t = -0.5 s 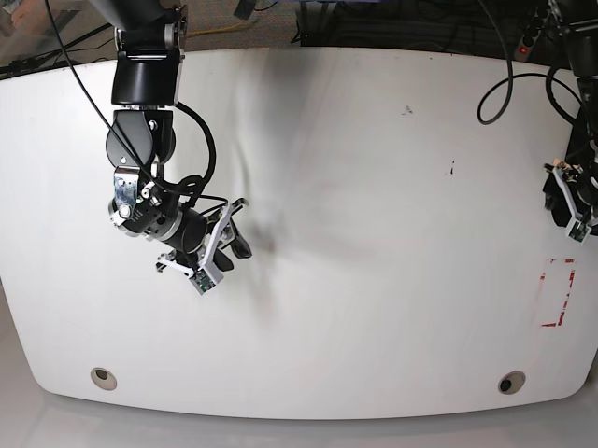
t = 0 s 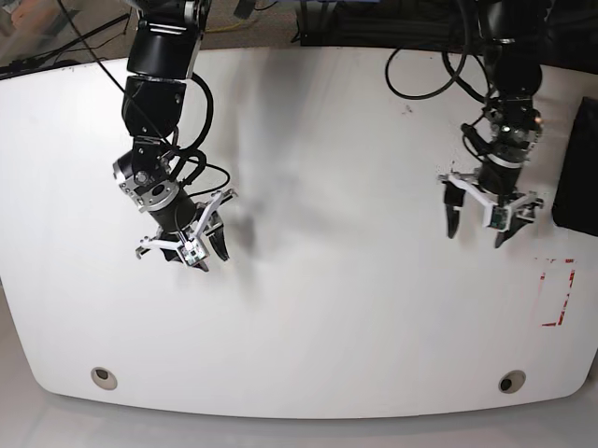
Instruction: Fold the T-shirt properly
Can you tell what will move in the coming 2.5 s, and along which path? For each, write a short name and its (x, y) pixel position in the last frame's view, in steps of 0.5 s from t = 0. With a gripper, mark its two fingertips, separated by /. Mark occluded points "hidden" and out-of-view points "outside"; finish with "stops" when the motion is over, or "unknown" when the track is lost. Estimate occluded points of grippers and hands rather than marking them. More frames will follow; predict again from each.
robot's left gripper: (498, 246)/(457, 238) (436, 180)/(395, 169) (442, 84)/(399, 71) (466, 22)/(424, 12) outside outside
robot's right gripper: (215, 260)/(199, 268) (200, 208)/(183, 214) (191, 135)/(175, 140) (180, 42)/(163, 46) outside outside

